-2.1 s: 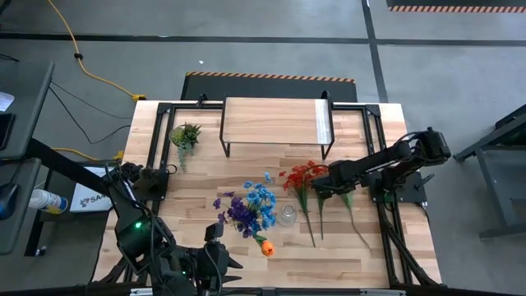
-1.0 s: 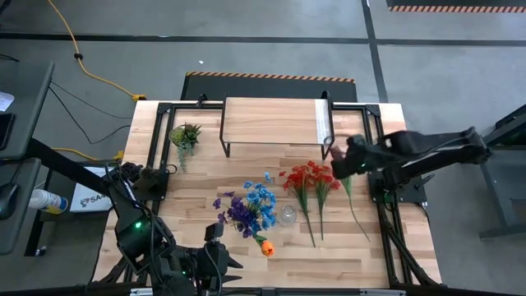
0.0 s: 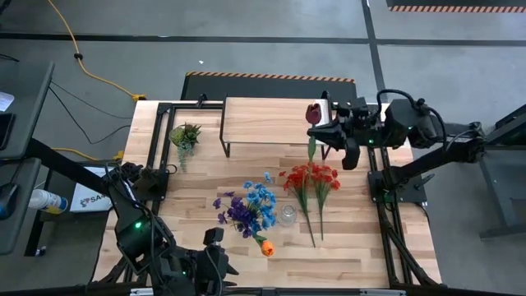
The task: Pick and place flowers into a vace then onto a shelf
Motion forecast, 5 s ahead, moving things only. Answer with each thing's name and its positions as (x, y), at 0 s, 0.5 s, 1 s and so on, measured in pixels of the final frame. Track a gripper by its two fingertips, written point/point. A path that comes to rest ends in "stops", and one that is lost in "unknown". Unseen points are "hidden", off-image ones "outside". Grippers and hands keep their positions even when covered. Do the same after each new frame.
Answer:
dark red tulip: (312, 141) (316, 160) (319, 182) (340, 174) (359, 160) (361, 163) (358, 169) (353, 169) (345, 166) (338, 166) (334, 173)
robot's left gripper: (238, 274)/(236, 286) (228, 269)/(227, 280) (229, 269)/(227, 281) (229, 269)/(228, 281) (229, 268)/(228, 280) (232, 264)/(231, 276) (234, 262)/(234, 274) (236, 262)/(236, 273) stops
robot's right gripper: (308, 132)/(308, 132) (313, 154)/(313, 154) (313, 183)/(313, 183) (332, 171)/(332, 171) (356, 156)/(356, 156) (362, 155)/(362, 155) (355, 164)/(355, 164) (353, 162)/(353, 162) (342, 157)/(342, 157) (333, 162)/(333, 162) (329, 169)/(329, 169)

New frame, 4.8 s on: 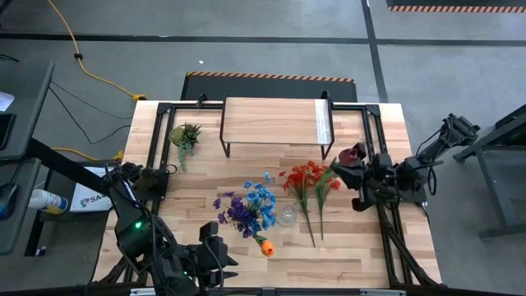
dark red tulip: (336, 169) (330, 178) (326, 183) (318, 189) (310, 194) (306, 197) (304, 200) stops
robot's right gripper: (332, 165)/(332, 165) (328, 174)/(328, 173) (322, 180)/(322, 180) (315, 184)/(315, 184) (306, 188)/(306, 188) (304, 190)/(304, 190) (304, 194)/(304, 191) (303, 198)/(302, 194) (303, 204)/(302, 198) stops

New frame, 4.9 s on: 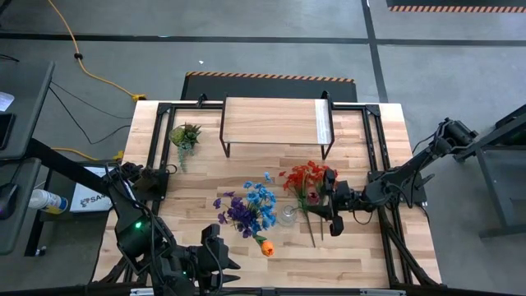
robot's right gripper: (303, 207)/(302, 197) (302, 208)/(301, 196) (306, 209)/(304, 197) (311, 209)/(309, 197) (328, 210)/(323, 199) (341, 215)/(339, 209) (339, 213)/(340, 209) (332, 214)/(336, 210) (324, 209)/(330, 206) (319, 207)/(327, 205) (315, 207)/(322, 204)

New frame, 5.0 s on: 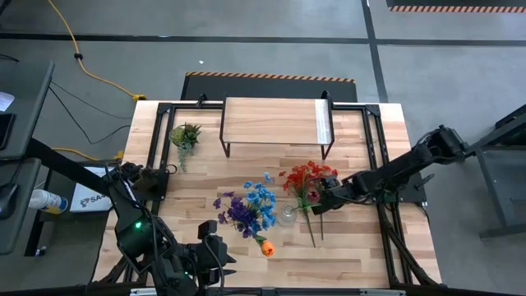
red flower bunch: (322, 191) (321, 189) (322, 188) (324, 187) (330, 181) (340, 156) (344, 141) (344, 141) (343, 141) (339, 177) (331, 220)
robot's right gripper: (315, 207)/(322, 204) (314, 201)/(322, 198) (321, 199)/(323, 198) (329, 198)/(330, 198) (333, 196)/(333, 196) (341, 170)/(341, 170) (354, 145)/(354, 145) (340, 143)/(340, 143) (344, 162)/(344, 162) (349, 197)/(349, 197) (325, 238)/(324, 238)

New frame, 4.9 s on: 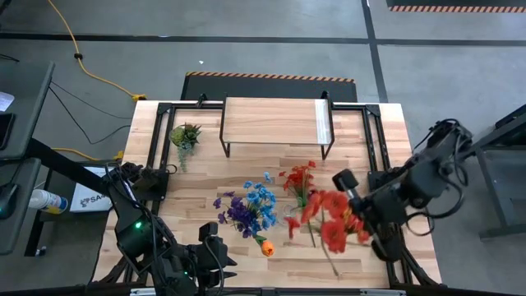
red flower bunch: (330, 223) (338, 210) (342, 201) (328, 207) (314, 213) (303, 211) (296, 195) (290, 189) (284, 190) (279, 191) (284, 190)
robot's left gripper: (236, 265)/(236, 276) (234, 268)/(234, 280) (234, 269)/(234, 281) (233, 268)/(233, 280) (215, 278)/(212, 290) (206, 285)/outside stops
robot's right gripper: (329, 234)/(329, 234) (323, 225)/(323, 225) (345, 211)/(345, 211) (343, 228)/(343, 228) (311, 234)/(311, 234) (295, 215)/(295, 215) (290, 203)/(290, 203) (287, 204)/(287, 204) stops

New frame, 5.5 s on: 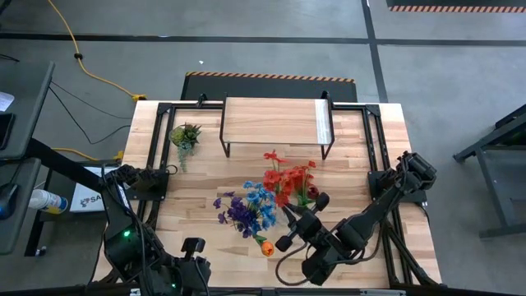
dark red tulip: (303, 201) (295, 192) (288, 186) stops
red flower bunch: (280, 183) (281, 185) (282, 187) (293, 186) (310, 183) (341, 164) (364, 137) (367, 129) (363, 140) (355, 154) (338, 161)
robot's left gripper: (204, 284)/outside (203, 286)/outside (203, 285)/outside (203, 286)/outside (203, 286)/outside (203, 285)/outside (211, 278)/(208, 290) (220, 266)/(218, 278) (228, 265)/(227, 277) (231, 258)/(231, 270) (231, 257)/(231, 269)
robot's right gripper: (281, 198)/(281, 198) (278, 196)/(278, 196) (286, 204)/(286, 204) (288, 198)/(288, 198) (306, 196)/(306, 196) (330, 180)/(330, 180) (353, 154)/(353, 154) (361, 148)/(361, 148) (355, 164)/(355, 164) (348, 175)/(348, 175) (326, 180)/(326, 180)

